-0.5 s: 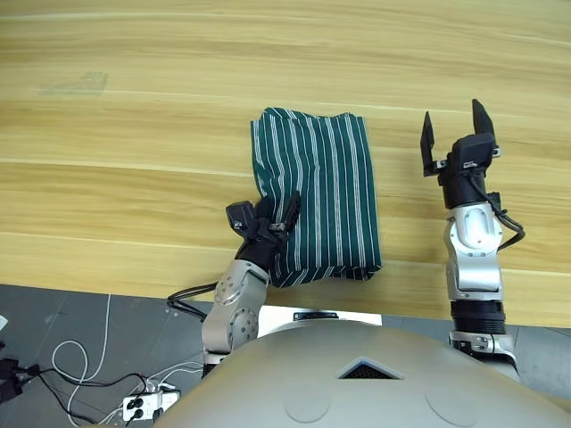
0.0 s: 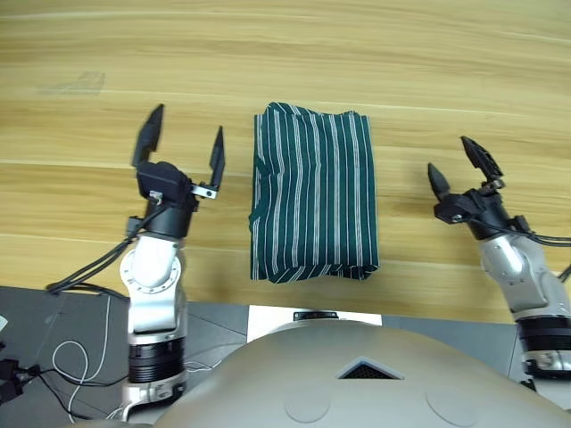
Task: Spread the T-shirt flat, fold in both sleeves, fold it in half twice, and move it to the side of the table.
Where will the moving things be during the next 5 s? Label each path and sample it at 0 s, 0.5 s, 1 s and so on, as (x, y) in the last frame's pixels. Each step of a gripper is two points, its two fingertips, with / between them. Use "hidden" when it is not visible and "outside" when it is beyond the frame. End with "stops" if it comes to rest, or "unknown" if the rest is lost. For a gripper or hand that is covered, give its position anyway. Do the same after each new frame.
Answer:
green striped T-shirt: (315, 193) (316, 195) (318, 196) (319, 196) (320, 196) (320, 196) (321, 195) (322, 195) (321, 196) (320, 190) (322, 173)
left gripper: (162, 104)/(221, 126) (206, 157)/(239, 183) (250, 210)/(257, 240) (277, 241)/(270, 274) (281, 241)/(274, 272) (286, 241)/(279, 270) (291, 241)/(284, 267) (287, 253)/(284, 265) (282, 261)/(281, 266) (278, 243)/(278, 247) (274, 194)/(275, 199)
right gripper: (429, 163)/(462, 136) (409, 206)/(429, 180) (389, 248)/(396, 224) (379, 272)/(378, 248) (384, 268)/(384, 242) (386, 266)/(385, 239) (369, 270)/(367, 243) (374, 257)/(371, 242) (374, 248)/(371, 243) (366, 223)/(366, 217) (359, 172)/(363, 164)

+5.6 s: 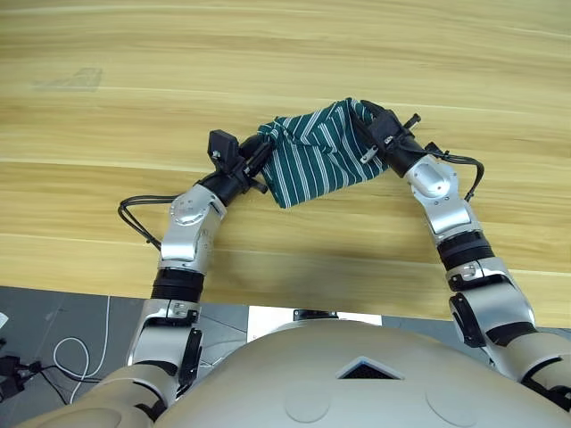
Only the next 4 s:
green striped T-shirt: (324, 153) (323, 150) (323, 146) (322, 143) (418, 147) (514, 152) (569, 154) stops
left gripper: (269, 136)/(272, 141) (249, 123)/(266, 124) (229, 109)/(260, 107) (209, 95)/(253, 90) (181, 112)/(224, 101) (154, 128)/(194, 112) (125, 127)/(169, 108) (96, 100)/(151, 81) (78, 83)/(140, 64)
right gripper: (351, 112)/(360, 101) (338, 118)/(353, 103) (325, 124)/(346, 106) (312, 130)/(338, 109) outside outside outside outside (483, 80)/(521, 83)

